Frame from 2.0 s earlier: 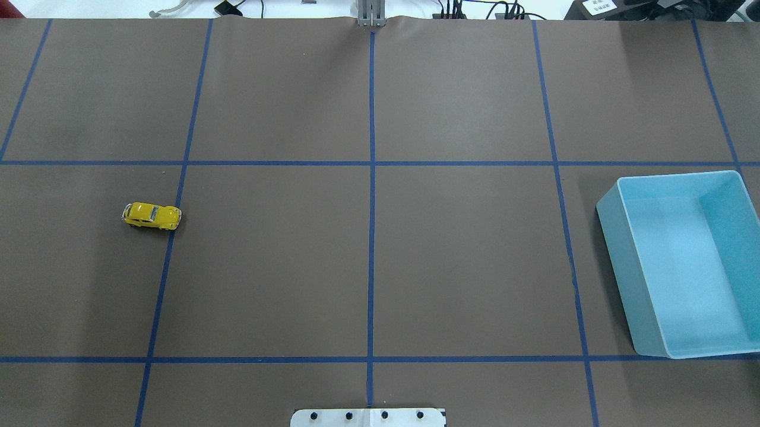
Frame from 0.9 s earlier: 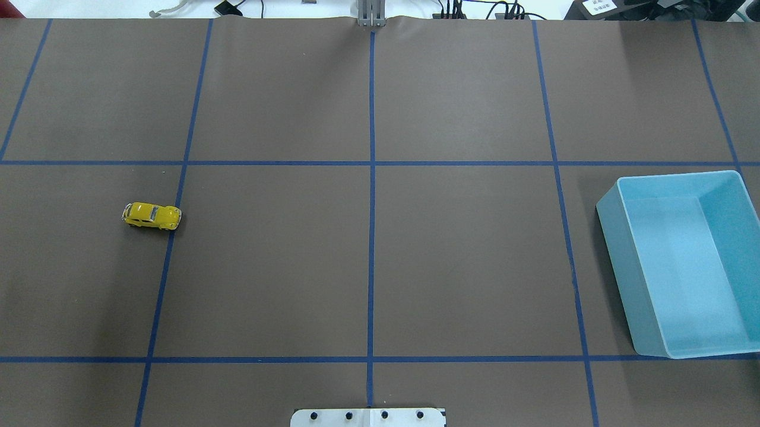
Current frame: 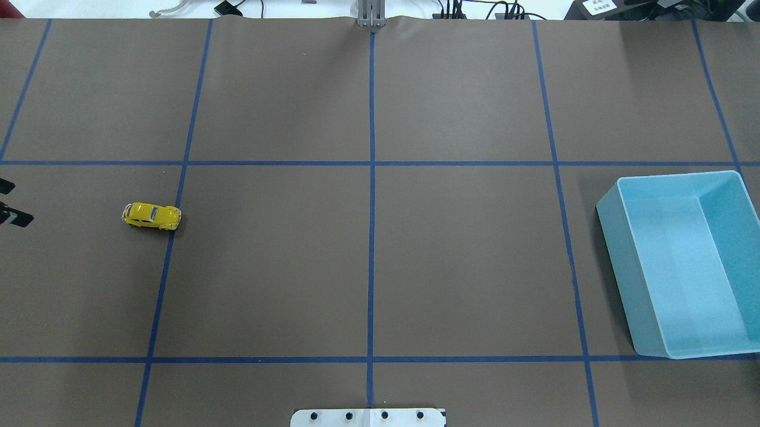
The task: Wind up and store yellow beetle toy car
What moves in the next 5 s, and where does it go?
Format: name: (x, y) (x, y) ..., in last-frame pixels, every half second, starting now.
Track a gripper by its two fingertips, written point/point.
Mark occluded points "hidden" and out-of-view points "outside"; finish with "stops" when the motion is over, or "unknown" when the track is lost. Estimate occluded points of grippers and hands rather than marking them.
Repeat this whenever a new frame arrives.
robot's left gripper: (2, 185)/(20, 215) (83, 222)/(87, 262) (114, 235)/(109, 282) (114, 211)/(101, 256) (122, 181)/(111, 224) (140, 178)/(129, 219) (145, 183)/(133, 224) (156, 191)/(143, 230) (152, 195)/(140, 233) (153, 200)/(143, 233) (153, 207)/(148, 226)

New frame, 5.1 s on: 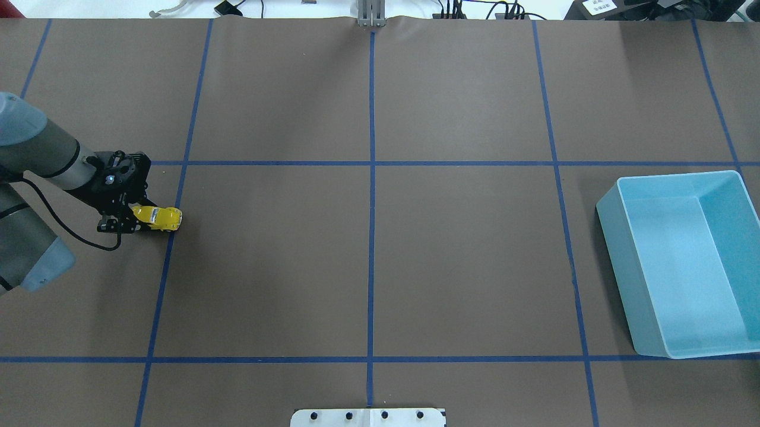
yellow beetle toy car: (156, 217) (166, 209) (166, 211) (170, 216) (172, 230) (172, 232) (169, 233) (167, 234) (165, 235) (161, 234) (154, 232)
robot's left gripper: (154, 206)/(149, 225) (164, 199)/(158, 219) (167, 199)/(161, 220) (170, 205)/(164, 226) (173, 220)/(167, 240) (172, 222)/(166, 242) (170, 223)/(164, 243) (168, 224)/(162, 243) (165, 224)/(159, 244) (162, 224)/(155, 244) (153, 221)/(147, 240)

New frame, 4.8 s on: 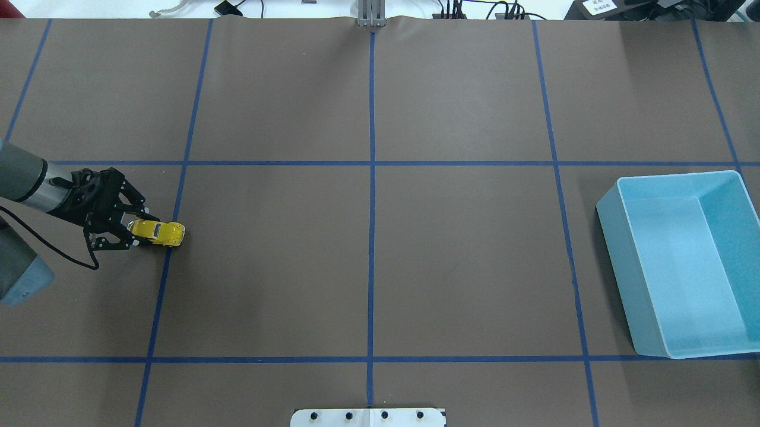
yellow beetle toy car: (157, 232) (147, 232) (138, 232) (128, 231) (129, 224) (137, 217) (150, 225) (164, 236) (169, 242) (164, 243) (161, 243)
robot's left gripper: (157, 222)/(150, 241) (146, 222)/(139, 242) (139, 221)/(133, 240) (129, 220)/(123, 240) (128, 215)/(121, 235) (136, 207)/(130, 227) (164, 212)/(162, 232) (171, 223)/(168, 244) (171, 232)/(167, 252) (164, 231)/(159, 252) (162, 232)/(157, 252)

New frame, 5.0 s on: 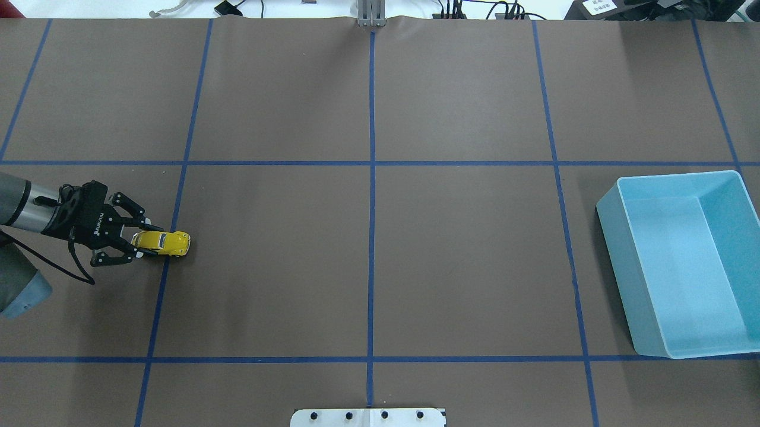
yellow beetle toy car: (161, 243) (153, 245) (145, 246) (140, 247) (131, 249) (127, 250) (129, 250) (169, 251) (275, 253) (381, 254) (462, 255)
robot's left gripper: (162, 232)/(157, 252) (155, 234)/(150, 254) (147, 236)/(142, 256) (142, 236)/(137, 256) (133, 238)/(127, 258) (129, 239)/(123, 259) (126, 240)/(121, 260) (114, 230)/(103, 271) (105, 229)/(94, 271) (97, 203)/(91, 245) (50, 173)/(56, 211)

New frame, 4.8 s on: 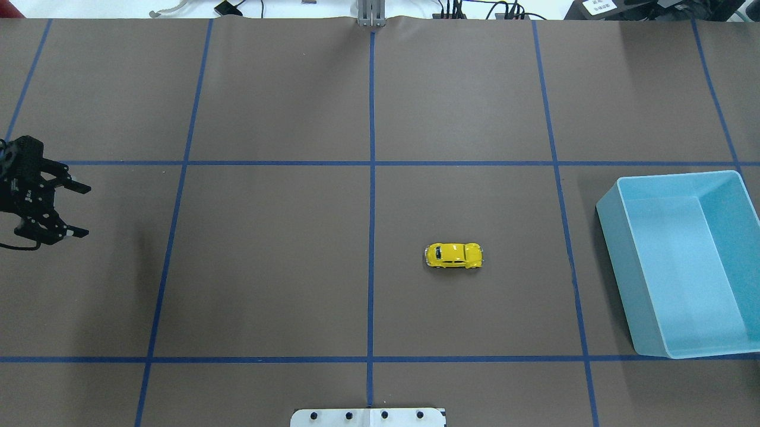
yellow beetle toy car: (454, 255) (482, 255) (499, 255) stops
robot's left gripper: (74, 181)/(75, 221) outside/(2, 194) outside outside outside outside outside outside outside outside outside
robot's right gripper: outside outside outside outside outside (726, 133)/outside (654, 133)/(685, 104) (602, 143)/(628, 110) (554, 179)/(575, 141) (524, 219)/(542, 179) (511, 255)/(516, 210)

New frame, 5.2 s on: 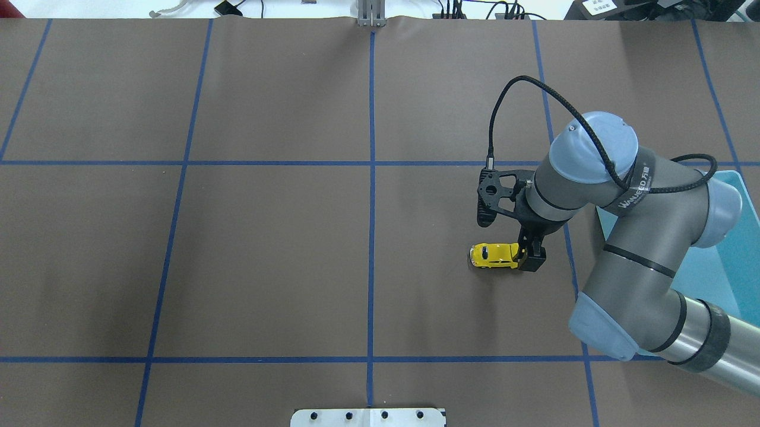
yellow beetle toy car: (499, 255) (499, 255) (499, 255) (498, 254) (500, 244) (528, 234) (586, 230) (644, 227) (674, 235) (695, 246) (696, 251)
robot's right gripper: (519, 256)/(518, 211) (523, 264)/(518, 220) (514, 266)/(509, 224) (510, 258)/(506, 228) (509, 254)/(507, 231) (518, 230)/(516, 206) (573, 231)/(569, 206) (653, 235)/(648, 209) (703, 243)/(698, 217) (715, 256)/(710, 230) (712, 261)/(706, 234)

